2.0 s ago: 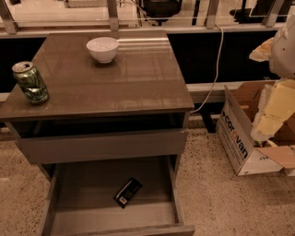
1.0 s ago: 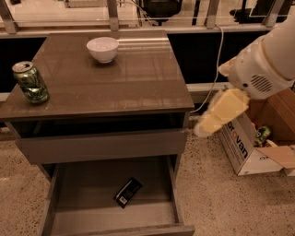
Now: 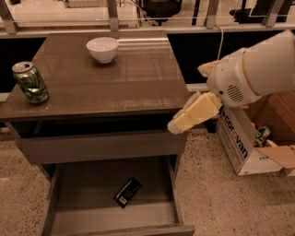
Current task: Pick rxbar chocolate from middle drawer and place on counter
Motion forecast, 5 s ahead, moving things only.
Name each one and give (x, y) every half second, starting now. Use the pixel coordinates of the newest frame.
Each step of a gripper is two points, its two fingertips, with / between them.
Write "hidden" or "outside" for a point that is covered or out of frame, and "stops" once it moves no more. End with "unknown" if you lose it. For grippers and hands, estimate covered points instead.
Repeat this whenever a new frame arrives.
robot gripper with yellow fingers: (171, 129)/(199, 69) (136, 159)/(165, 97) (126, 165)/(156, 105) (124, 166)/(156, 108) (123, 177)/(158, 123) (122, 183)/(159, 133) (120, 180)/(159, 134) (120, 183)/(158, 137) (123, 192)/(157, 147) (126, 199)/(157, 155) (125, 202)/(154, 160)

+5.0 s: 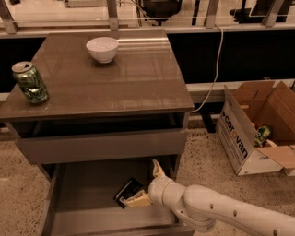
robot gripper with yellow fingers: (125, 202)/(154, 160) (123, 205)/(151, 163) (121, 207)/(147, 166) (119, 208)/(144, 168) (118, 207)/(143, 170) (117, 209)/(141, 173) (116, 210)/(139, 175) (115, 207)/(136, 176) (114, 204)/(134, 177) (115, 201)/(131, 178) (115, 200)/(130, 180)

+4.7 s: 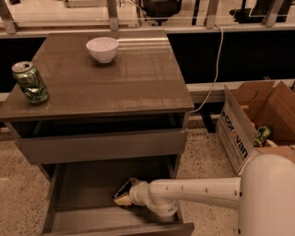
black rxbar chocolate bar: (126, 192) (126, 192) (125, 191) (125, 190) (129, 189) (133, 183) (137, 156) (146, 118) (141, 89) (131, 74) (129, 74)
robot gripper with yellow fingers: (115, 201)/(130, 179) (116, 200)/(129, 180) (115, 200)/(126, 178) (116, 201)/(123, 175) (119, 203)/(124, 173) (122, 199)/(126, 165) (127, 173)/(130, 136) (136, 134)/(139, 99) (133, 101)/(137, 74) (123, 82)/(129, 60) (121, 82)/(127, 59)

